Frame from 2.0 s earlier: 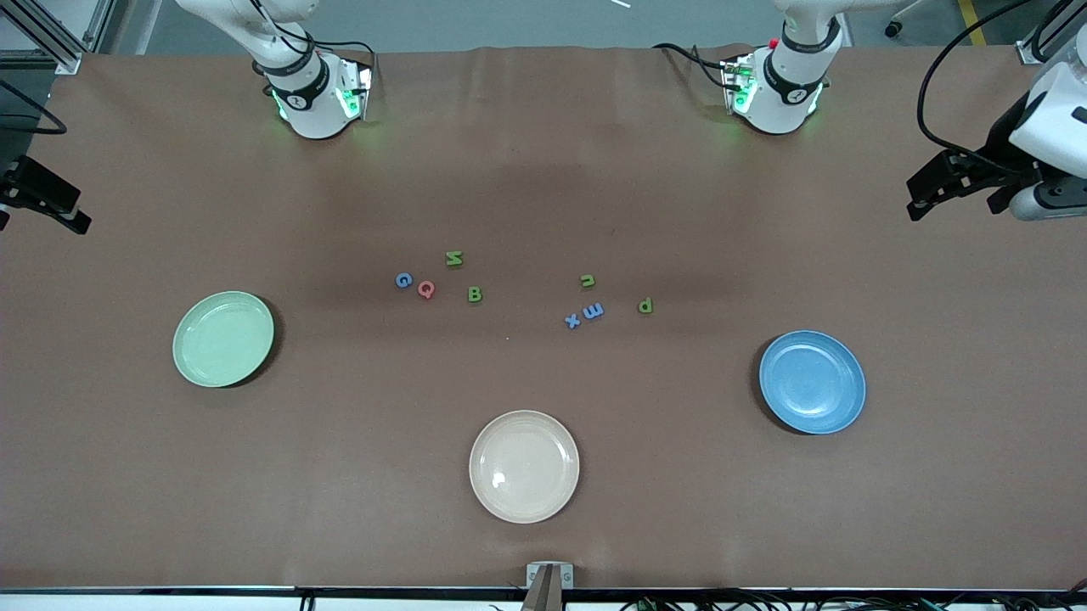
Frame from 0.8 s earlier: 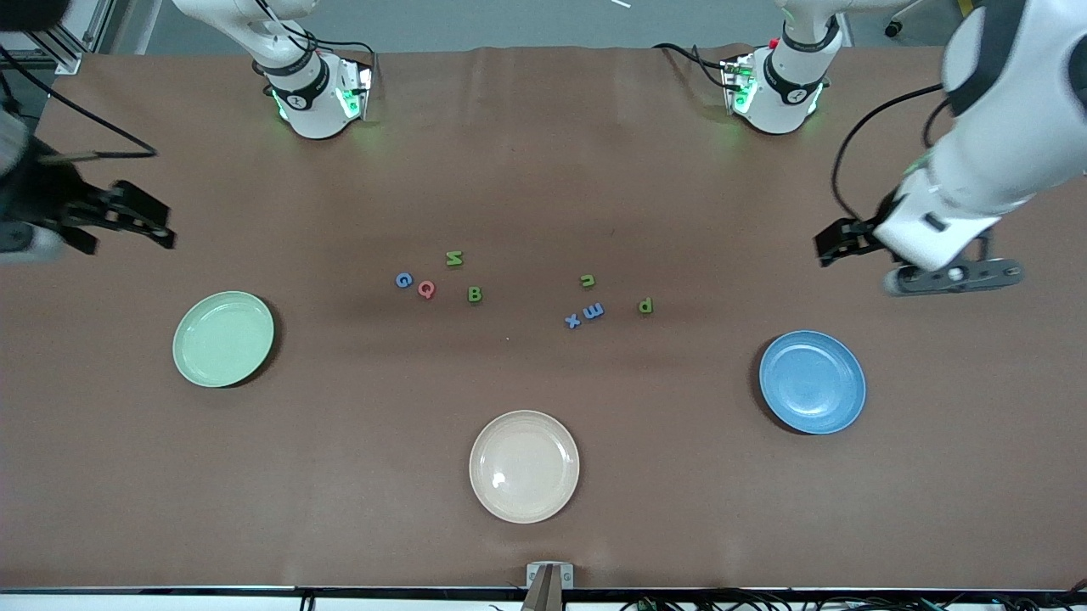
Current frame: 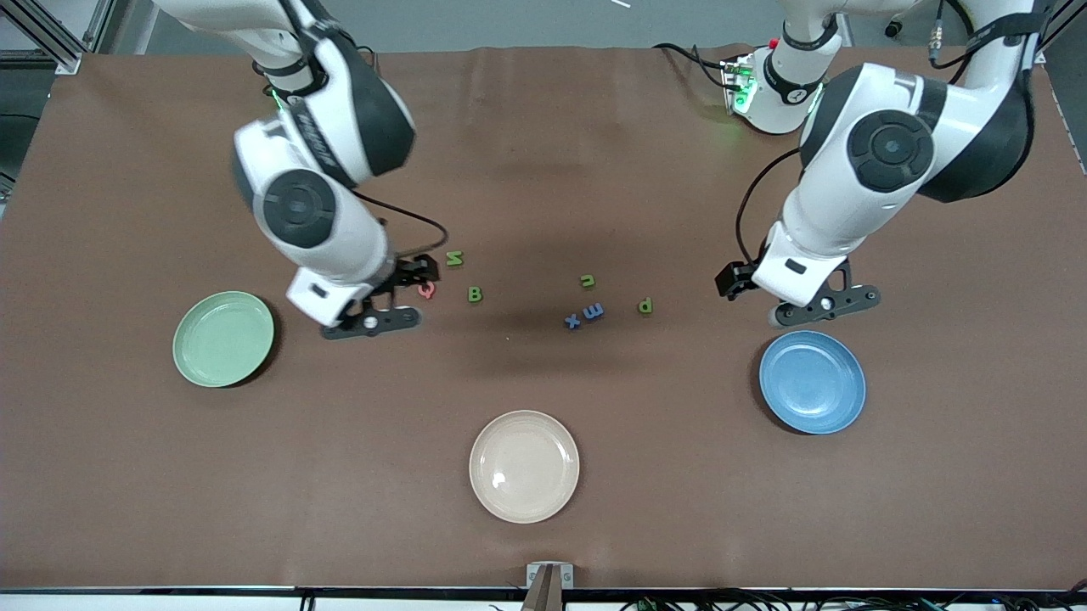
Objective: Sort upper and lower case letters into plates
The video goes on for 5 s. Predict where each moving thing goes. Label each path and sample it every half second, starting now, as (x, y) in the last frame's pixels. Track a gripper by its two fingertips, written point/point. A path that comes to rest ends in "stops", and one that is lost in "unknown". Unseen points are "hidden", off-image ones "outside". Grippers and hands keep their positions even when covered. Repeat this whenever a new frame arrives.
robot's left gripper: (732, 295)/(788, 282) (706, 306)/(758, 289) (681, 316)/(731, 297) (651, 332)/(696, 310) (629, 340)/(670, 317) (626, 329)/(666, 307) (631, 306)/(664, 292) (629, 305)/(660, 293) (628, 307)/(652, 298) stops
robot's right gripper: (367, 291)/(423, 282) (443, 297)/(490, 289) (453, 291)/(497, 284) (456, 289)/(497, 284) (457, 297)/(495, 293) (466, 299)/(487, 297) (471, 299)/(483, 298) (457, 299)/(471, 298) (316, 305)/(331, 302) (200, 326)/(214, 320) (223, 334)/(235, 328)

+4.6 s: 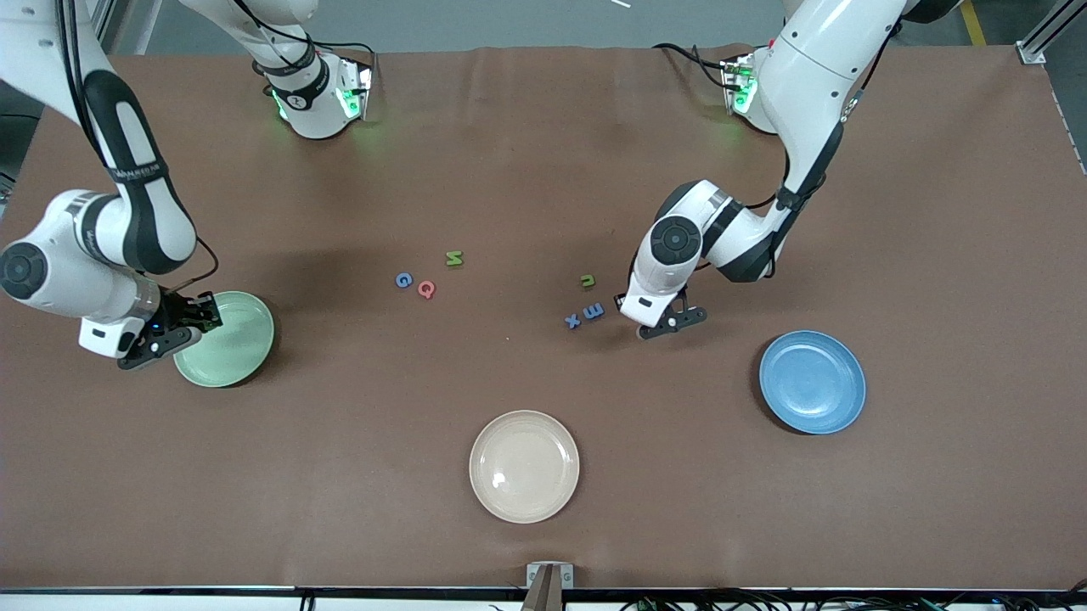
robot's left gripper: (633, 309)/(653, 302) (641, 311)/(652, 307) (760, 355)/(772, 351) (819, 372)/(831, 367) (824, 385)/(845, 374) (741, 377)/(783, 360) (627, 339)/(667, 320) (580, 328)/(618, 307) (577, 325)/(614, 304) (570, 320)/(606, 299) (564, 321)/(600, 300)
robot's right gripper: (205, 329)/(217, 322) (226, 332)/(237, 326) (204, 335)/(234, 317) (201, 314)/(247, 298) (305, 287)/(357, 280) (394, 276)/(440, 271) (437, 262)/(479, 259) (434, 264)/(475, 262) (439, 264)/(468, 263) stops

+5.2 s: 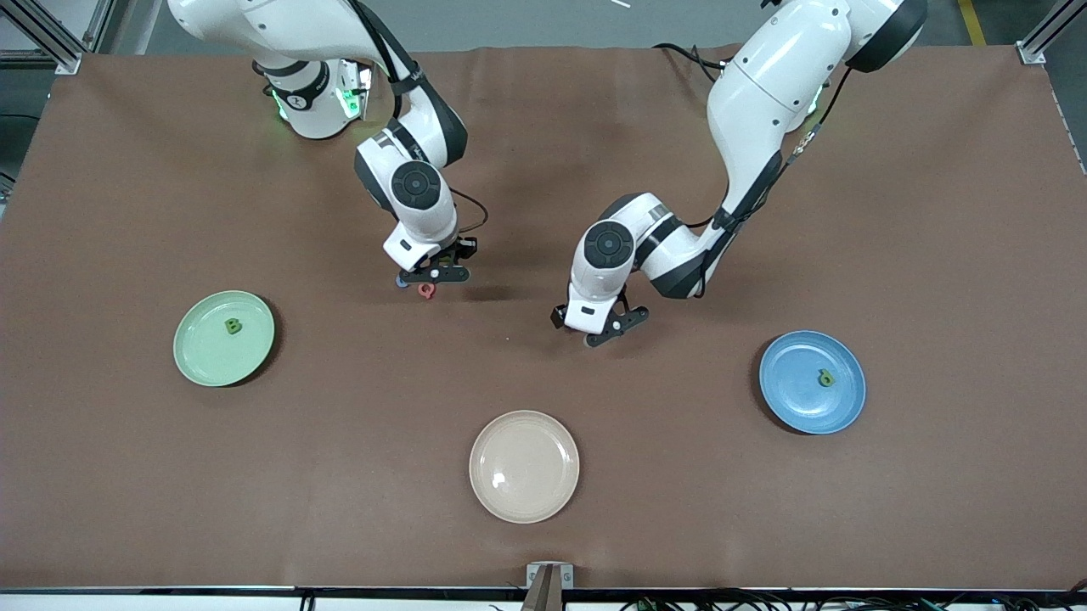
robot's left gripper: (566, 322)/(602, 303) (566, 323)/(602, 303) (565, 324)/(601, 305) (565, 324)/(602, 305) (566, 325)/(602, 306) (568, 325)/(594, 312) (584, 344)/(609, 329) (703, 383)/(729, 366) (773, 386)/(798, 367) (805, 380)/(833, 358) (745, 374)/(779, 346)
robot's right gripper: (438, 260)/(454, 260) (350, 278)/(369, 276) (235, 315)/(253, 310) (227, 346)/(243, 340) (230, 353)/(246, 347) (236, 354)/(251, 348) (213, 360)/(252, 344) (227, 327)/(275, 314) (308, 297)/(353, 294) (379, 286)/(423, 292) (416, 284)/(455, 292)

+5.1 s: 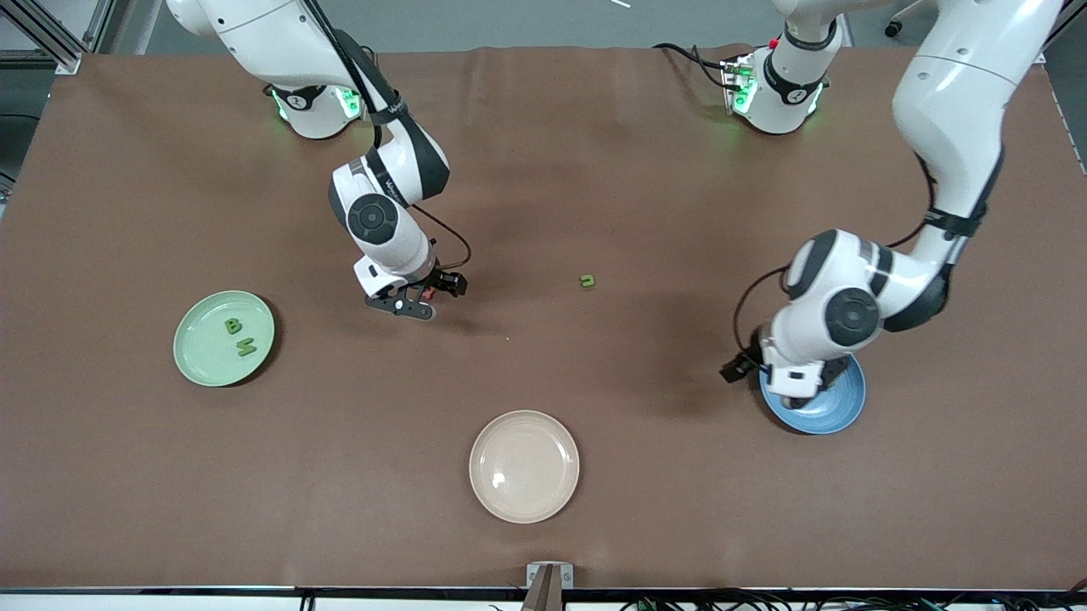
robot's left gripper: (726, 369)/(760, 340) (634, 332)/(664, 300) (576, 300)/(606, 273) (576, 290)/(600, 272) (577, 287)/(599, 272) (577, 285)/(595, 272) (585, 289)/(595, 282) (651, 335)/(661, 327) (761, 347)/(772, 339) (791, 347)/(801, 338) (815, 357)/(825, 348)
robot's right gripper: (418, 284)/(455, 292) (413, 289)/(448, 297) (414, 292)/(448, 300) (417, 292)/(445, 299) (421, 291)/(438, 296) (421, 291)/(436, 295) (371, 294)/(388, 296) (243, 314)/(260, 312) (198, 331)/(215, 326) (191, 342)/(207, 336) (195, 342)/(213, 335)

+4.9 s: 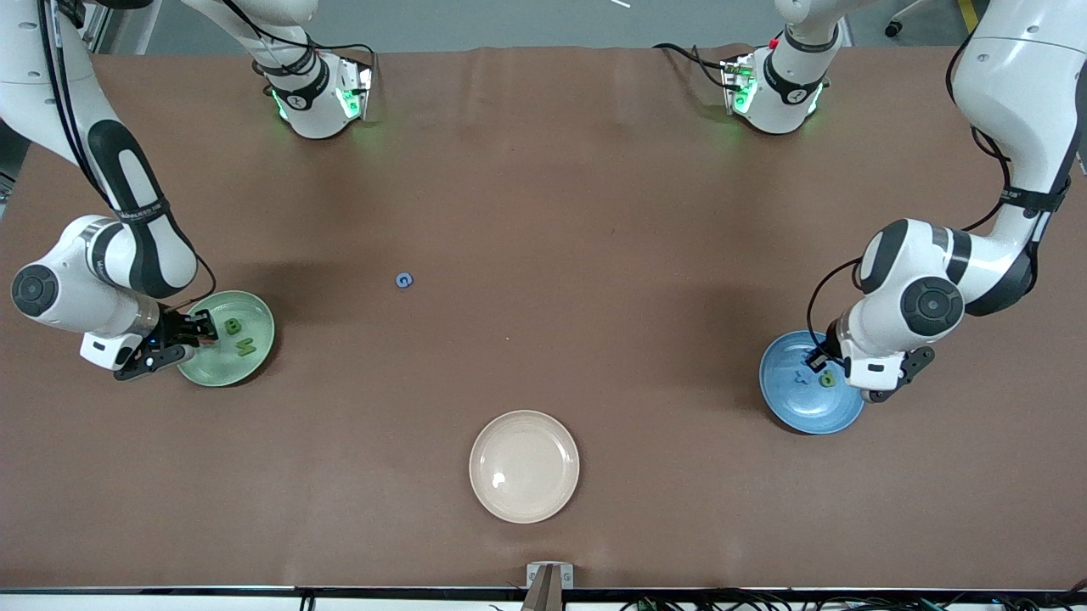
robot's left gripper: (814, 355)/(824, 347) (802, 366)/(812, 358) (789, 388)/(817, 367) (878, 385)/(929, 360) (960, 358)/(1023, 334) (961, 292)/(1034, 272) (957, 237)/(1024, 220) (935, 211)/(1003, 195) (936, 221)/(1003, 206) (943, 228)/(1011, 213) (949, 237)/(1014, 222)
robot's right gripper: (196, 342)/(213, 335) (175, 340)/(214, 325) (228, 294)/(275, 286) (313, 277)/(359, 277) (364, 274)/(408, 278) (371, 287)/(412, 291) (382, 286)/(416, 289) (387, 282)/(415, 284) stops

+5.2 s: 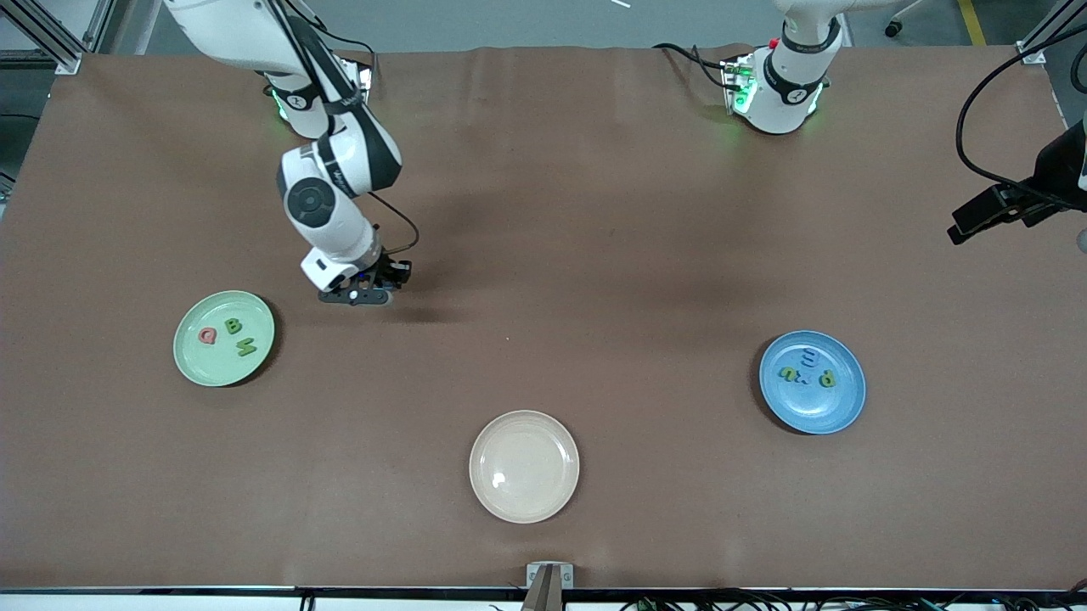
robot's left gripper: (954, 239)/(1019, 223) (946, 245)/(1011, 229) (943, 247)/(1008, 231) (936, 249)/(1001, 234) (937, 252)/(1002, 238) (936, 253)/(1001, 238) (937, 257)/(1002, 242) (938, 266)/(1003, 252) stops
robot's right gripper: (382, 284)/(398, 284) (293, 296)/(310, 293) (239, 310)/(256, 305) (240, 322)/(256, 317) (243, 326)/(259, 321) (242, 330)/(260, 325) (226, 321)/(269, 312) (178, 280)/(230, 272) (69, 227)/(137, 219) (1, 216)/(79, 210) unknown

